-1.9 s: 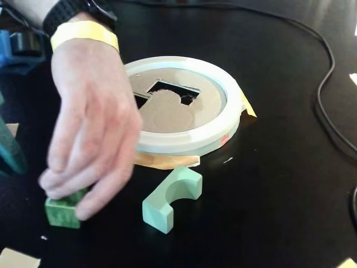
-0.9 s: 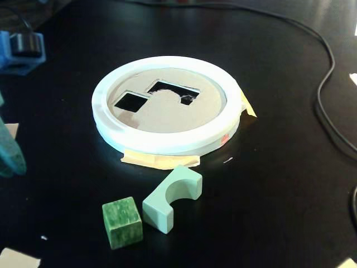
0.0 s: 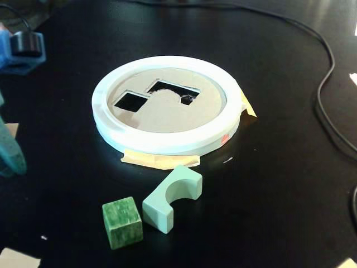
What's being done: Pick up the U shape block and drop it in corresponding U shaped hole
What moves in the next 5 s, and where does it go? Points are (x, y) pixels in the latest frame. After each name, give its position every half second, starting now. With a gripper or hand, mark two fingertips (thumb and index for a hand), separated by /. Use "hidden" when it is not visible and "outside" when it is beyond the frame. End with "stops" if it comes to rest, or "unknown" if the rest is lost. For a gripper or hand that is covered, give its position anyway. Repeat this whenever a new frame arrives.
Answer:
mint green U-shaped block: (170, 198) (170, 198) (170, 198) (170, 198) (170, 198) (170, 198) (166, 197) (159, 194) (153, 193) (144, 185) (137, 125)
dark green wooden cube: (122, 223) (122, 223) (122, 223) (122, 223) (122, 223) (122, 223) (122, 223) (120, 223) (117, 225) (112, 228) (112, 228)
gripper: (21, 183)/(26, 181) (44, 167)/(47, 163) (63, 145)/(69, 124) (111, 143)/(144, 137) (133, 175)/(174, 185) (140, 195)/(182, 210) (140, 199)/(164, 208) (140, 198)/(146, 200) (140, 198)/(144, 199) (141, 196)/(141, 196) (142, 113)/(142, 113)

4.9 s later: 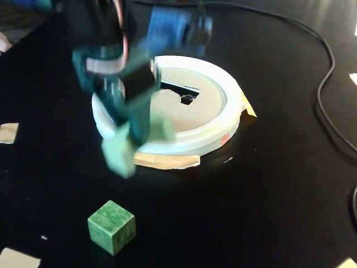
mint green U-shaped block: (136, 143) (139, 53) (167, 53) (171, 61) (171, 69) (173, 77) (173, 85) stops
human hand with watch and yellow wristband: outside (8, 31)/(20, 40) (15, 26)/(27, 35) (17, 25)/(29, 33) (18, 24)/(29, 33) (18, 24)/(30, 32) (18, 24)/(30, 32) (18, 24)/(29, 33) (17, 25)/(28, 33) stops
gripper: (134, 140)/(134, 140) (142, 49)/(142, 49) (178, 51)/(178, 51) (166, 63)/(166, 63) (175, 68)/(175, 68) (176, 67)/(176, 67) (177, 69)/(177, 81) (159, 57)/(161, 73) (158, 15)/(166, 37) outside/(164, 24) (174, 11)/(192, 42)

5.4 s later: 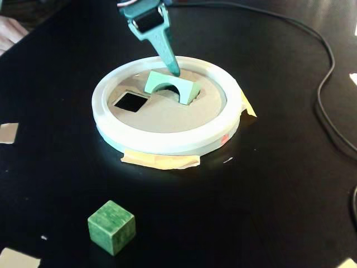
human hand with watch and yellow wristband: (16, 25)/(27, 34) (16, 25)/(27, 34) (16, 25)/(27, 34) (16, 25)/(27, 35) (16, 25)/(28, 33) (16, 25)/(27, 35) (15, 26)/(26, 35) (15, 26)/(26, 35) (13, 26)/(24, 36) (8, 29)/(19, 39) (4, 32)/(14, 42)
gripper: (172, 40)/(188, 71) (170, 49)/(185, 79) (163, 48)/(178, 78) (178, 13)/(197, 43) (171, 42)/(188, 71) (163, 56)/(178, 85) (161, 54)/(171, 85) (169, 55)/(180, 85) (175, 45)/(185, 76) (202, 25)/(230, 46) (172, 57)/(226, 60)

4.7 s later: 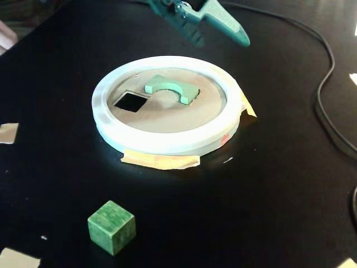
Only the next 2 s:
human hand with watch and yellow wristband: (6, 31)/(16, 40) (3, 34)/(12, 43) (2, 35)/(9, 45) outside outside
gripper: (205, 44)/(250, 46) (173, 48)/(233, 41) (79, 48)/(136, 31) outside/(22, 83) unknown

